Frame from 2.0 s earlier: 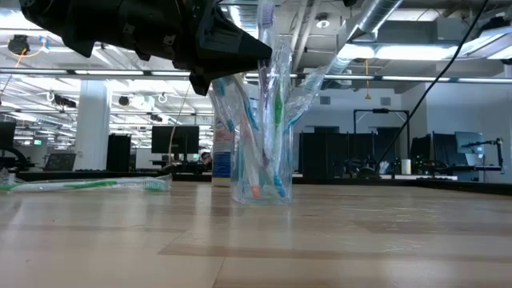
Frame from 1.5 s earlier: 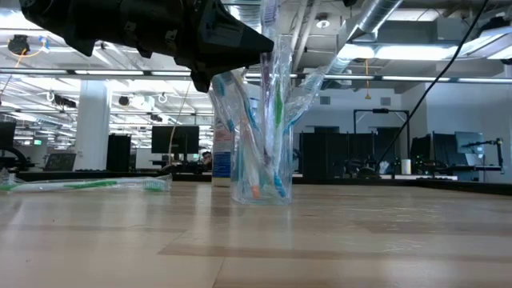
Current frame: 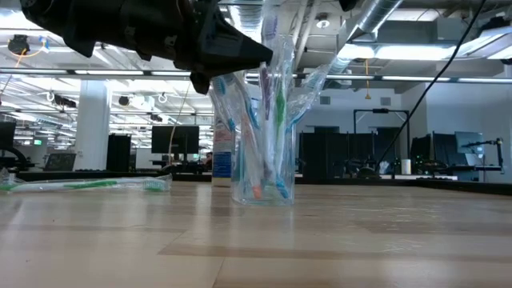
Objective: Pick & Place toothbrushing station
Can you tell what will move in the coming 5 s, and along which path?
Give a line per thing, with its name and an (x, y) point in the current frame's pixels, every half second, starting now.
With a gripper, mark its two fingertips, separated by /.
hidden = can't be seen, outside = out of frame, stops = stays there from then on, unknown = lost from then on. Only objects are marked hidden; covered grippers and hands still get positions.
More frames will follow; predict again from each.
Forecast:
wrapped purple and white toothbrush: (268, 93) (263, 98) (258, 103) (254, 108) (248, 110) stops
robot's left gripper: (270, 57)/(270, 56) (266, 70)/(266, 69) (266, 73)/(266, 69) (265, 70)/(267, 58) (262, 35)/(263, 20) outside (188, 11)/outside (150, 80)/(150, 73) (142, 128)/(144, 125) (130, 156)/(135, 154) (128, 180)/(133, 182)

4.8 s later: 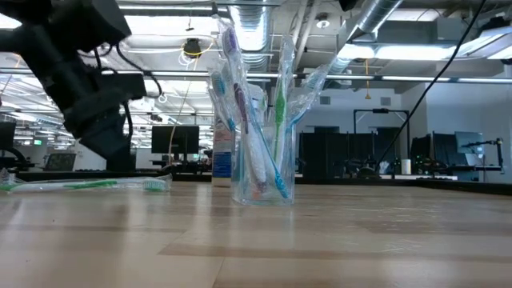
wrapped green and white toothbrush: (84, 185) (89, 185) (87, 185) (92, 170) (118, 102) (150, 20) (165, 8) (195, 3) (234, 3) (253, 3) (264, 3)
robot's left gripper: (130, 169)/(135, 168) (130, 188)/(135, 189) (133, 188)/(134, 188) (140, 176)/(141, 176) (162, 97)/(162, 96) outside outside outside outside outside outside

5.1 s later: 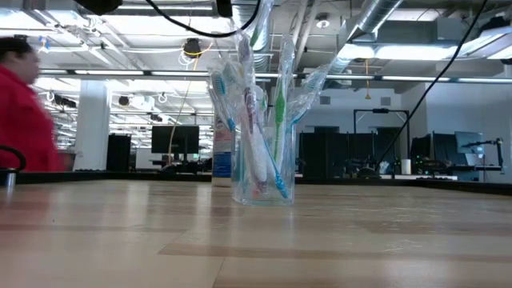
wrapped green and white toothbrush: (266, 2) (269, 3) (269, 3) (272, 4) (272, 15) (268, 32) (265, 49) (263, 71) (265, 89) (267, 100) (266, 110)
robot's right gripper: outside outside outside outside outside outside (260, 22)/(260, 22) (253, 44)/(253, 45) (257, 56)/(257, 57) (264, 71)/(264, 71) (259, 81)/(259, 81)

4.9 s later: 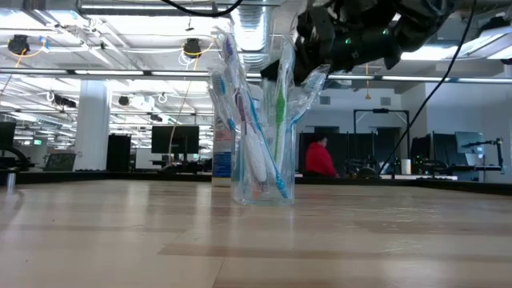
wrapped green and white toothbrush: (266, 106) (263, 123) (261, 131) (261, 130) stops
robot's right gripper: (262, 74)/(262, 74) (247, 100)/(247, 100) (248, 100)/(248, 103) (247, 97)/(247, 100) (254, 63)/(254, 68) (253, 84)/(254, 95) (252, 77)/(253, 90) (256, 50)/(257, 65) (276, 24)/(275, 40) (309, 15)/(303, 34) (351, 20)/(342, 39)

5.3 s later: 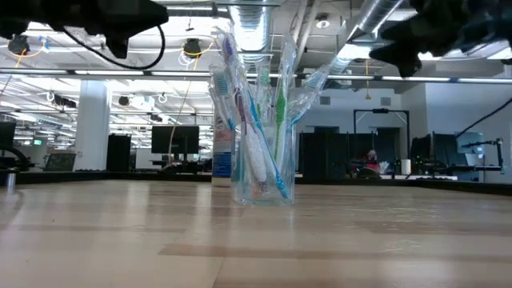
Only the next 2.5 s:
robot's left gripper: (169, 16)/(168, 12) (152, 70)/(151, 68) (145, 94)/(144, 92) stops
robot's right gripper: (378, 33)/(367, 50) (410, 66)/(395, 81) (411, 88)/(398, 102) stops

